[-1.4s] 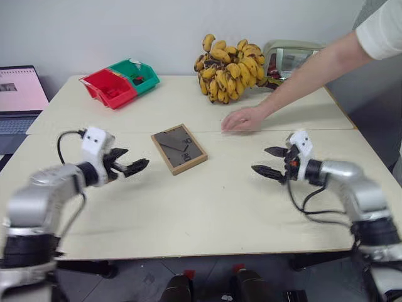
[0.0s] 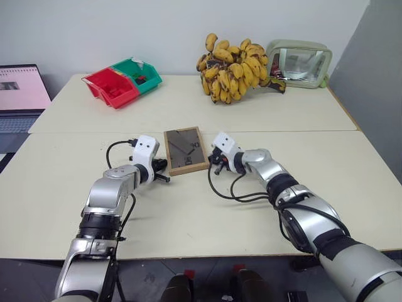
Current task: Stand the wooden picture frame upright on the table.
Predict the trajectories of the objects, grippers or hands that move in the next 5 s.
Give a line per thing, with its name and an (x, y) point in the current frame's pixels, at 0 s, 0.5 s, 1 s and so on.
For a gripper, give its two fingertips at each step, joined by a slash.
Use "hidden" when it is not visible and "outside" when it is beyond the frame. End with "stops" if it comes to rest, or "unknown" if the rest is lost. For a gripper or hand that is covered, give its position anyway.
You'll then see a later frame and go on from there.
wooden picture frame: (186, 150) (203, 169) (211, 179) (212, 185) (213, 191) (212, 189) (210, 189) (209, 188) (201, 180) (201, 154) (203, 132)
left gripper: (167, 162)/(167, 164) (179, 198)/(179, 200) (182, 210)/(182, 213) (186, 206)/(186, 208) (191, 201)/(191, 203) (187, 192)/(187, 193) (177, 191)/(178, 190) (189, 206)/(191, 204) (201, 199)/(204, 195) (201, 176)/(204, 172) (204, 159)/(207, 154)
right gripper: (209, 157)/(208, 159) (237, 190)/(236, 192) (249, 199)/(248, 200) (242, 193)/(241, 195) (235, 188)/(234, 190) (237, 190)/(237, 192) (242, 183)/(241, 185) (230, 188)/(229, 190) (225, 183)/(223, 186) (241, 134)/(234, 141) (225, 110)/(213, 123)

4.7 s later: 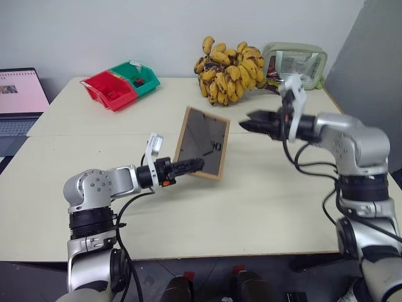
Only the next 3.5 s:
wooden picture frame: (202, 143) (204, 125) (204, 126) (201, 135) (205, 159) (208, 161) (209, 153) (200, 104)
left gripper: (202, 167)/(204, 162) (206, 154)/(209, 149) (205, 157)/(207, 154) (200, 164)/(203, 160) (203, 182)/(206, 178) (208, 185)/(211, 180) (197, 184)/(204, 179) (161, 162)/(183, 175)
right gripper: (247, 115)/(239, 123) (210, 107)/(197, 123) (210, 129)/(207, 139) (260, 115)/(248, 128) (229, 145)/(233, 119) (224, 149)/(222, 136) (224, 142)/(222, 139) (214, 120)/(207, 129)

